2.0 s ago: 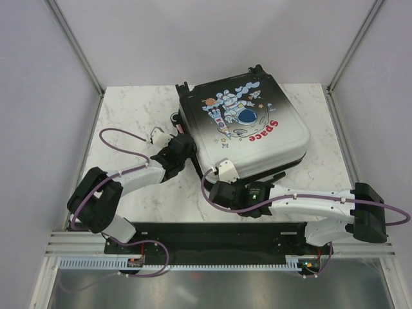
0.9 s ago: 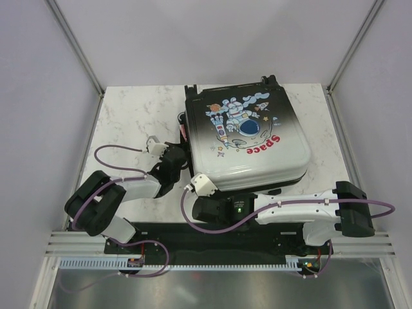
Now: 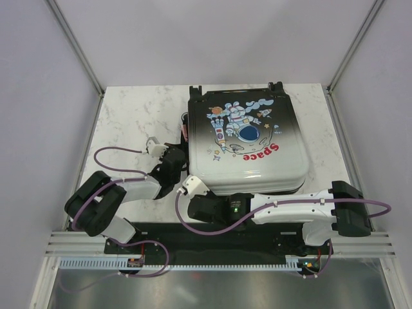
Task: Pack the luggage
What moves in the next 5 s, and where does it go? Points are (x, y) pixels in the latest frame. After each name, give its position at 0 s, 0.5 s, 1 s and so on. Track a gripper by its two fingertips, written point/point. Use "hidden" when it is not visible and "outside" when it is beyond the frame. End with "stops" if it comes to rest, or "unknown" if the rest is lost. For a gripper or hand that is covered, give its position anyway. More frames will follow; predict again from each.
black and white space-print suitcase: (247, 142) (251, 140) (248, 144) (247, 144) (245, 144) (227, 142) (208, 140) (198, 139) (194, 139) (194, 140) (192, 142)
robot's left gripper: (187, 144)/(187, 144) (188, 148)/(188, 148) (184, 138)/(188, 134) (181, 113)/(191, 105) (173, 149)/(183, 138) (170, 144)/(179, 132) (152, 113)/(161, 103) (128, 91)/(139, 79) (127, 152)/(137, 139) (131, 156)/(138, 142) (122, 135)/(129, 121)
robot's right gripper: (204, 205)/(204, 205) (174, 208)/(192, 188) (217, 155)/(243, 147) (293, 112)/(318, 121) (304, 128)/(322, 142) (281, 148)/(299, 159) (244, 186)/(264, 186) (266, 127)/(290, 127) (247, 80)/(267, 81) (239, 103)/(257, 104) (239, 135)/(257, 132)

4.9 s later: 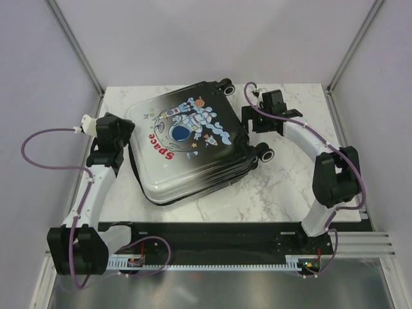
black and white space-print suitcase: (192, 142) (184, 147) (184, 147) (184, 147) (184, 147) (184, 147) (184, 146) (183, 143) (179, 139) (176, 137) (173, 135)
robot's left gripper: (123, 137)/(130, 122) (112, 118)/(124, 104) (116, 126)/(129, 114) (120, 137)/(133, 125) (119, 139)/(133, 127) (118, 139)/(131, 128) (116, 140)/(130, 127) (116, 140)/(129, 127) (115, 139)/(129, 126) (112, 138)/(126, 126) (110, 136)/(125, 124)
robot's right gripper: (240, 131)/(258, 129) (256, 132)/(278, 130) (257, 176)/(275, 175) (253, 178)/(269, 173) (248, 175)/(262, 169) (246, 178)/(255, 174) (247, 174)/(256, 171) (248, 167)/(259, 164) (244, 160)/(255, 157) (241, 145)/(251, 141) (236, 139)/(246, 135)

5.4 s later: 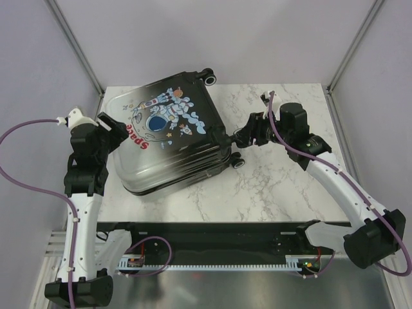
black and white space-print suitcase: (170, 133) (165, 129) (162, 128) (159, 127) (156, 127) (154, 127) (154, 127) (154, 127) (154, 127) (155, 127) (162, 126)
robot's left gripper: (107, 136)/(123, 124) (107, 137)/(123, 125) (111, 133)/(127, 123) (134, 125)/(149, 119) (141, 131)/(156, 125) (139, 135)/(153, 127) (131, 134)/(147, 126) (126, 145)/(142, 135) (119, 152)/(136, 141) (116, 155)/(131, 144) (114, 158)/(129, 145)
robot's right gripper: (235, 135)/(244, 132) (229, 125)/(238, 123) (224, 123)/(234, 120) (217, 118)/(226, 116) (215, 122)/(229, 116) (206, 161)/(219, 151) (189, 169)/(201, 160) (190, 162)/(199, 157) (193, 159)/(193, 158) (203, 156)/(203, 156) (222, 144)/(222, 144)

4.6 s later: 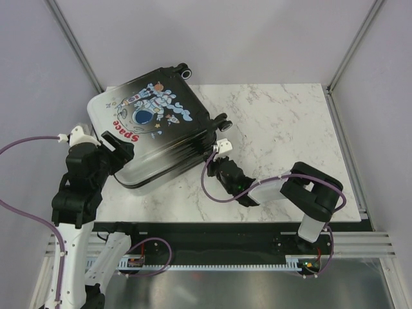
black and white space-print suitcase: (155, 127) (163, 126) (165, 126) (165, 126) (165, 126) (165, 126) (165, 126) (165, 126) (162, 127) (160, 127) (158, 127)
robot's left gripper: (115, 156)/(131, 144) (114, 158)/(129, 146) (117, 173)/(130, 157) (120, 199)/(128, 180) (123, 192)/(127, 174) (127, 180)/(129, 171) (126, 174)/(126, 174) (126, 174)/(126, 174) (126, 174)/(126, 174) (119, 174)/(119, 174) (114, 175)/(114, 175)
robot's right gripper: (206, 155)/(206, 155) (224, 142)/(224, 142) (229, 139)/(229, 139) (230, 140)/(230, 140) (231, 141)/(231, 141) (231, 141)/(231, 141) (236, 136)/(236, 136) (235, 128)/(235, 128) (232, 121)/(232, 121) (258, 108)/(271, 108) (246, 79)/(263, 76)

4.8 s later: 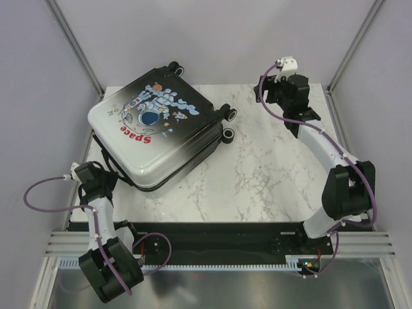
black and white space-print suitcase: (158, 127) (158, 127) (158, 132) (167, 128) (170, 130) (172, 133) (183, 139) (193, 144) (190, 141) (187, 135) (184, 131)
robot's left gripper: (114, 175)/(114, 175) (114, 175)/(114, 175) (110, 173)/(110, 173) (113, 158)/(113, 158) (113, 153)/(114, 152) (112, 142)/(115, 140) (135, 108)/(141, 106) (124, 89)/(136, 82) (144, 123)/(156, 119) (142, 177)/(155, 173) (148, 190)/(159, 183)
robot's right gripper: (256, 88)/(275, 85) (215, 98)/(229, 94) (211, 116)/(224, 108) (222, 131)/(237, 121) (219, 139)/(235, 130) (213, 150)/(229, 141) (196, 204)/(208, 190) (189, 209)/(202, 195) (180, 201)/(194, 188) (174, 189)/(188, 177) (173, 187)/(186, 175)

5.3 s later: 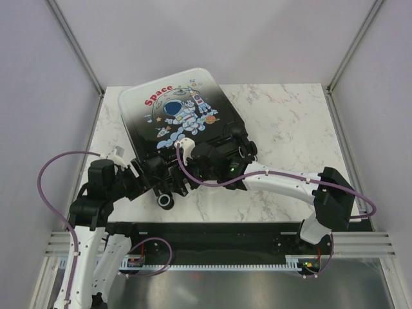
robot's left gripper: (150, 186)/(161, 178) (153, 184)/(164, 175) (159, 178)/(166, 171) (160, 177)/(167, 171) (164, 178)/(169, 171) (170, 176)/(175, 169) (171, 175)/(175, 168) (170, 172)/(173, 164) (168, 168)/(172, 161) (169, 169)/(173, 161) (171, 168)/(175, 160)
robot's right gripper: (172, 188)/(186, 176) (172, 190)/(184, 176) (184, 192)/(196, 179) (187, 195)/(201, 183) (180, 195)/(197, 186) (168, 204)/(184, 195) (165, 190)/(181, 183) (166, 183)/(175, 180) (171, 178)/(175, 177) (199, 179)/(199, 179) (197, 176)/(212, 173)

